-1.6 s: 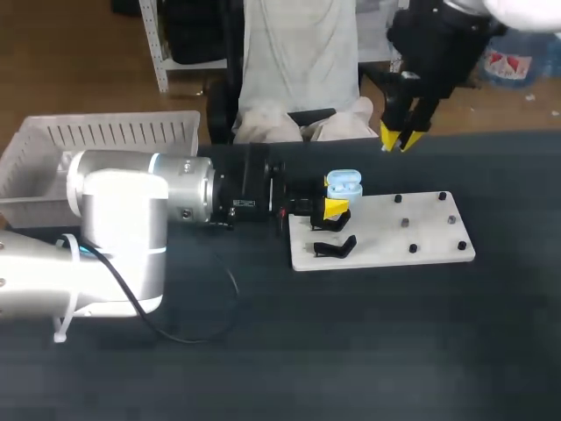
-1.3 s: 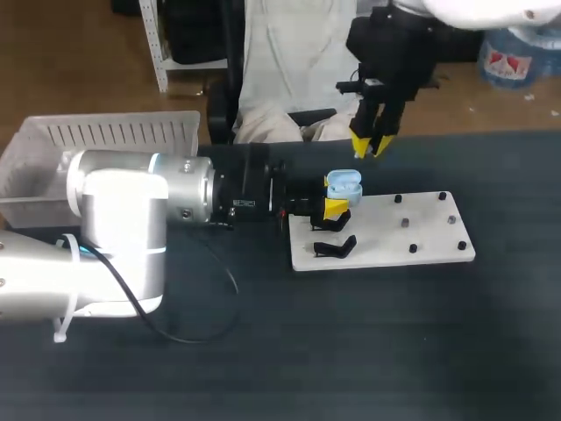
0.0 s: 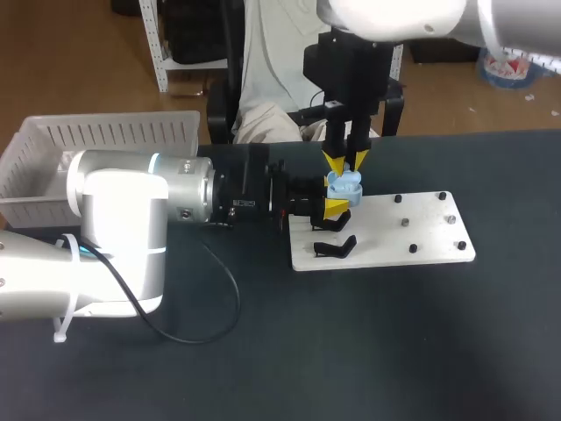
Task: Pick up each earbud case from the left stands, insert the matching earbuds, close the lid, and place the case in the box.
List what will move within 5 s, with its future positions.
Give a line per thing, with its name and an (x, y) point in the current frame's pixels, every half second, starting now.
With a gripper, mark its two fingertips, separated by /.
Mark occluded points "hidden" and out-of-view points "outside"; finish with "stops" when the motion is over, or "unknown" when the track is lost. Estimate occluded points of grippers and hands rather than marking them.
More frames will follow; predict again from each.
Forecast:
light blue earbud: (346, 171) (345, 175) (344, 178) (342, 181) (341, 182) (341, 182) (341, 183) (340, 186) stops
robot's right gripper: (342, 173)/(352, 170) (338, 181)/(347, 178) (339, 182)/(348, 179) (339, 185)/(348, 182) (339, 185)/(348, 182) (338, 185)/(346, 181) (338, 185)/(347, 182) (338, 189)/(347, 185) (329, 191)/(347, 184) (316, 165)/(369, 155) (347, 148)/(399, 155)

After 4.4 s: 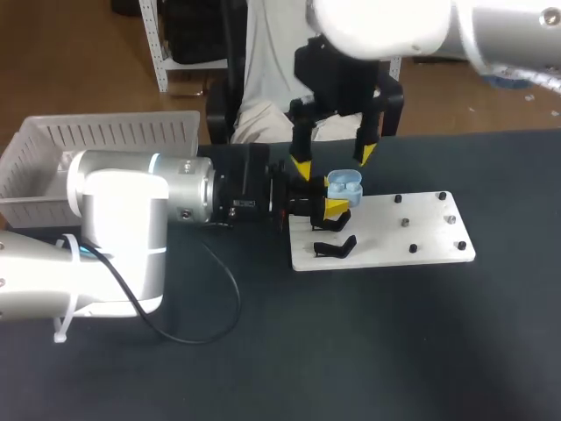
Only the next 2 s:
robot's right gripper: (311, 176)/(360, 162) (344, 147)/(396, 152) (347, 164)/(398, 172) (344, 175)/(395, 183) (356, 129)/(408, 136)

